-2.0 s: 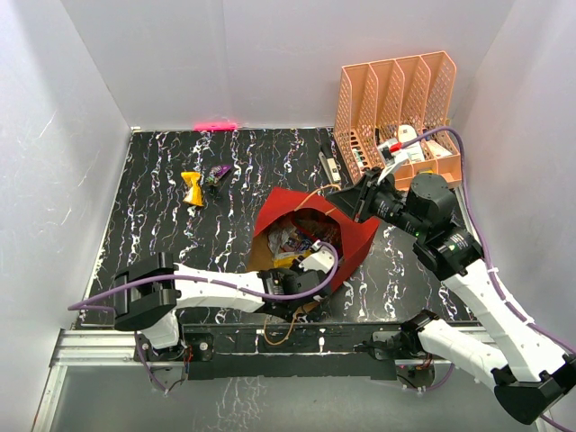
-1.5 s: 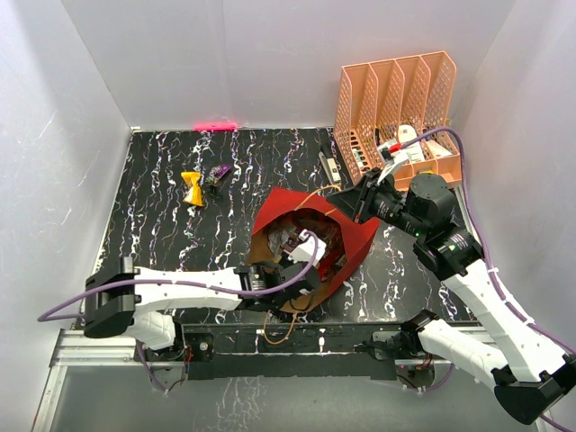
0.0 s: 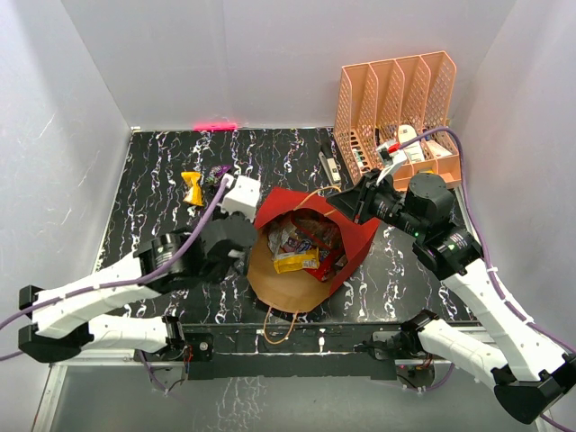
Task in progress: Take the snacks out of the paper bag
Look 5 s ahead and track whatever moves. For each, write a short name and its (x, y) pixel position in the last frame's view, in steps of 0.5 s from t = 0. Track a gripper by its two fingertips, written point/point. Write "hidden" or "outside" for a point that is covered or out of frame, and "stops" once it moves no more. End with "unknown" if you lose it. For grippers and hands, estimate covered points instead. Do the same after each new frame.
silver snack packet: (238, 261) hidden hidden (172, 197) (173, 198) hidden (173, 198) stops
robot's left gripper: (243, 215)/(243, 215) (195, 182)/(195, 182) (171, 186)/(171, 186) (170, 199)/(170, 199) (176, 186)/(194, 180) (204, 234)/(221, 227) (223, 219)/(237, 214) (295, 261)/(313, 269) (279, 259)/(296, 269) (267, 239)/(281, 247) (273, 240)/(273, 240)

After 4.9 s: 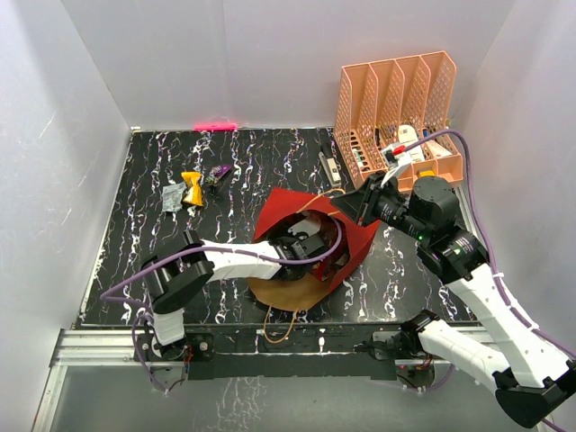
silver snack packet: hidden hidden (272, 244) (248, 205) hidden hidden hidden hidden (156, 208) stops
robot's left gripper: (271, 237)/(273, 238) (276, 253)/(276, 253) (287, 273)/(287, 273) (262, 216)/(262, 216) (218, 211)/(218, 211) (186, 192)/(186, 192) (152, 193)/(152, 193) (155, 201)/(155, 201) (152, 206)/(162, 204) (167, 194)/(190, 184) (264, 251)/(284, 251)
robot's right gripper: (333, 198)/(333, 198) (333, 198)/(334, 198) (331, 198)/(332, 198) (332, 198)/(333, 198) (333, 198)/(333, 198) (332, 199)/(332, 199) (327, 202)/(328, 202) (321, 215)/(322, 215) (327, 217)/(327, 217) (323, 218)/(323, 217) (331, 215)/(331, 215)

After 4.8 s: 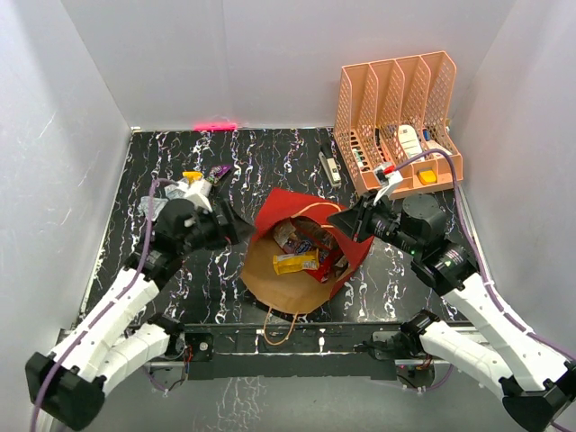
yellow snack packet: (296, 262) (296, 262) (295, 262) (295, 262) (294, 262) hidden hidden hidden (302, 265) (291, 258) (294, 215)
robot's left gripper: (235, 233)/(255, 228) (287, 273)/(310, 280) (294, 269)/(319, 287) (287, 263)/(311, 285) (291, 264)/(300, 272) (284, 264)/(300, 279) (287, 265)/(294, 271) (287, 269)/(287, 269) (284, 271)/(284, 271) (276, 266)/(276, 266) (272, 220)/(272, 220)

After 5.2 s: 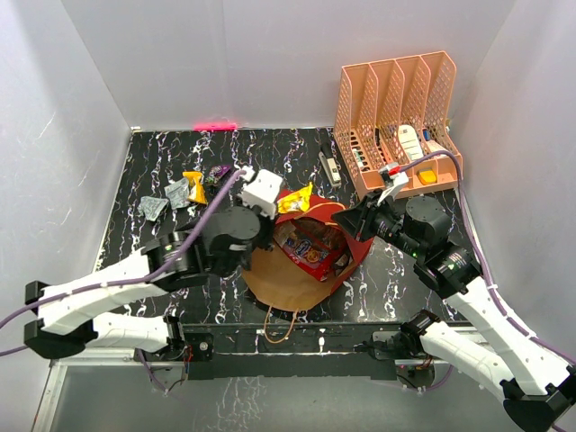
red paper bag: (304, 248) (304, 248) (304, 248) (304, 248) (304, 248) (304, 248) (304, 248) (305, 249) (309, 251) (319, 257) (319, 257)
yellow snack packet: (295, 200) (243, 141) (192, 172) (174, 185) (173, 187) (173, 189) hidden hidden (168, 192) stops
purple candy packet: (341, 263) (341, 263) (341, 263) (341, 263) (341, 263) (341, 263) (341, 263) (342, 262) (347, 260) (354, 264) (354, 265)
robot's left gripper: (276, 210)/(276, 210) (227, 161)/(227, 161) (176, 180)/(176, 180) (175, 192)/(175, 192) (173, 198)/(173, 198) (171, 199)/(177, 196) (168, 191)/(182, 183) (211, 178)/(233, 177) (215, 219)/(233, 219) (232, 226)/(244, 230) (268, 240)/(277, 249)
robot's right gripper: (333, 213)/(334, 213) (336, 212)/(336, 212) (337, 212)/(338, 212) (335, 213)/(335, 213) (336, 212)/(337, 212) (338, 212)/(338, 212) (336, 212)/(337, 212) (337, 212)/(337, 212) (348, 213)/(349, 213) (348, 212)/(348, 212) (341, 209)/(341, 209)

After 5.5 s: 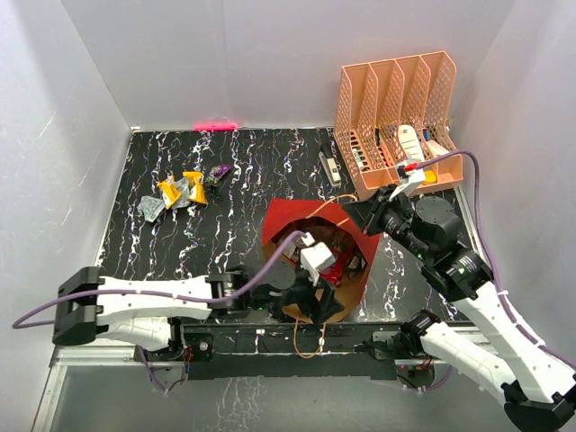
red paper bag: (320, 257) (320, 257) (320, 257) (322, 257) (325, 257) (328, 257) (330, 259) (328, 269) (328, 269) (327, 268) (326, 261)
large red snack pouch: (319, 252) (319, 252) (319, 252) (321, 251) (325, 251) (328, 250) (331, 251) (331, 267) (328, 268) (328, 267) (328, 262)
purple candy packet: (354, 265) (354, 264) (354, 263) (357, 262) (361, 261) (364, 259) (367, 260) (364, 276) (364, 277) hidden hidden
robot's left gripper: (329, 283)/(342, 302) (325, 283)/(335, 291) (328, 269)/(343, 279) (324, 267)/(338, 276) (328, 270)/(328, 270) (327, 262)/(327, 262) (329, 267)/(329, 267) (320, 273)/(334, 292) (314, 274)/(329, 302) (315, 267)/(326, 295) (314, 263)/(323, 289)

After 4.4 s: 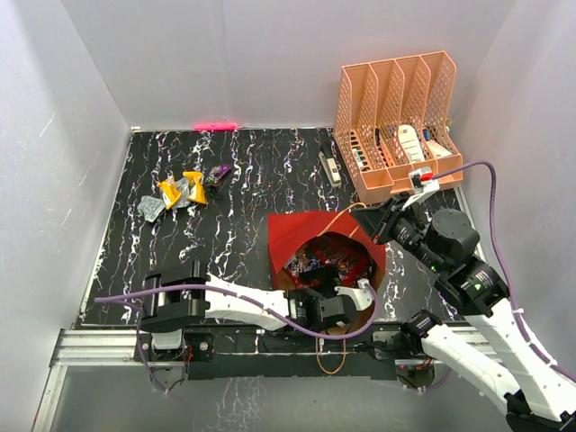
red paper bag: (328, 269) (326, 261) (323, 255) (325, 253) (330, 262) (331, 262) (332, 256) (333, 248) (334, 244) stops
large red snack pouch: (328, 268) (328, 263) (326, 255) (327, 249) (335, 258) (339, 269) (322, 229) (305, 183) (292, 160) (282, 159) (272, 158)
purple candy packet: hidden hidden hidden hidden (353, 279) (341, 304) (332, 297) (325, 286) (322, 280) stops
robot's left gripper: (315, 269)/(327, 296) (313, 262)/(322, 288) (310, 264)/(317, 277) (313, 261)/(313, 261) (315, 253)/(315, 253) (320, 244)/(320, 244) (323, 219)/(323, 219) (310, 161)/(310, 161) (250, 97)/(250, 97) (241, 119)/(241, 119) (257, 150)/(257, 150)

